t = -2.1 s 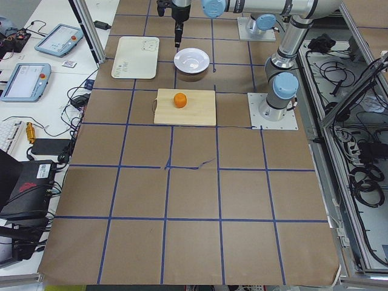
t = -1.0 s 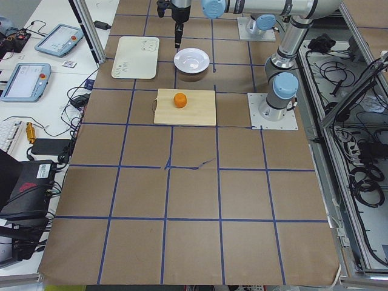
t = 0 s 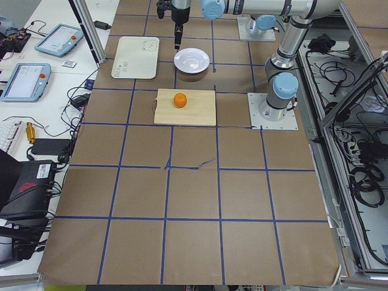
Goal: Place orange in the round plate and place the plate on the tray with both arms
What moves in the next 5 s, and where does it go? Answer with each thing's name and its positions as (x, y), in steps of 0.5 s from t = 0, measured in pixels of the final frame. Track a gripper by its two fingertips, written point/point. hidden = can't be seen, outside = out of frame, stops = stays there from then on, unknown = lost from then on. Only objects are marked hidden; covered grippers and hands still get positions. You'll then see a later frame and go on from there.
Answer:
orange: (180, 100) (180, 100) (180, 100) (180, 100) (180, 100) (180, 97) (180, 88) (184, 76) (188, 65) (190, 59) (190, 59)
robot's left gripper: (178, 50)/(179, 38) (178, 50)/(178, 38) (175, 65)/(176, 53) (176, 94)/(177, 83) (179, 104)/(180, 93) (181, 107)/(182, 97) (180, 92)/(181, 82) (190, 70)/(188, 62) (194, 63)/(191, 55) (185, 64)/(182, 54) (172, 55)/(170, 43)
robot's right gripper: outside outside outside outside outside outside outside outside outside outside (184, 10)/(185, 3)

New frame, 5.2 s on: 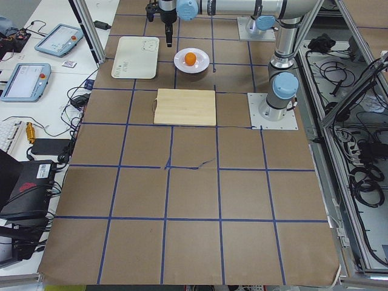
orange: (190, 59) (190, 59) (190, 59) (190, 59) (190, 59) (186, 61) (183, 61) (180, 60) (178, 58) (174, 55) (165, 45)
white round plate: (192, 61) (192, 61) (192, 61) (192, 61) (192, 61) (191, 61) (190, 60) (185, 57) (181, 53) (175, 49) (166, 41)
robot's left gripper: (171, 48)/(170, 36) (177, 38)/(177, 26) (182, 40)/(181, 28) (180, 44)/(180, 31) (184, 46)/(185, 34) stops
robot's right gripper: (181, 19)/(182, 12) (178, 36)/(179, 33) (180, 48)/(180, 47) (182, 52)/(182, 52) (183, 55)/(183, 55) (185, 57)/(184, 56) (184, 56)/(183, 56) (178, 52)/(177, 52) (174, 48)/(174, 48) (169, 40)/(170, 40) (161, 32)/(161, 33)

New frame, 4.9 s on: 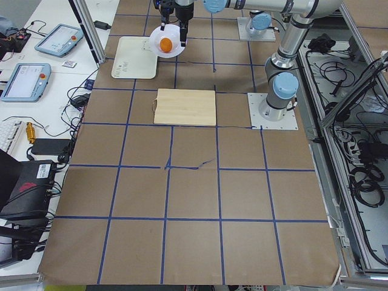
orange: (166, 45) (154, 47) (141, 50) (135, 52) (136, 55) stops
white round plate: (167, 41) (155, 44) (143, 46) (138, 49) (138, 52) stops
robot's right gripper: (163, 33)/(163, 33) (144, 32)/(144, 33) (135, 36)/(135, 36) (133, 42)/(133, 43) (133, 44)/(134, 46) (127, 34)/(130, 38) (134, 21)/(139, 21) (154, 7)/(159, 3) (173, 0)/outside outside outside

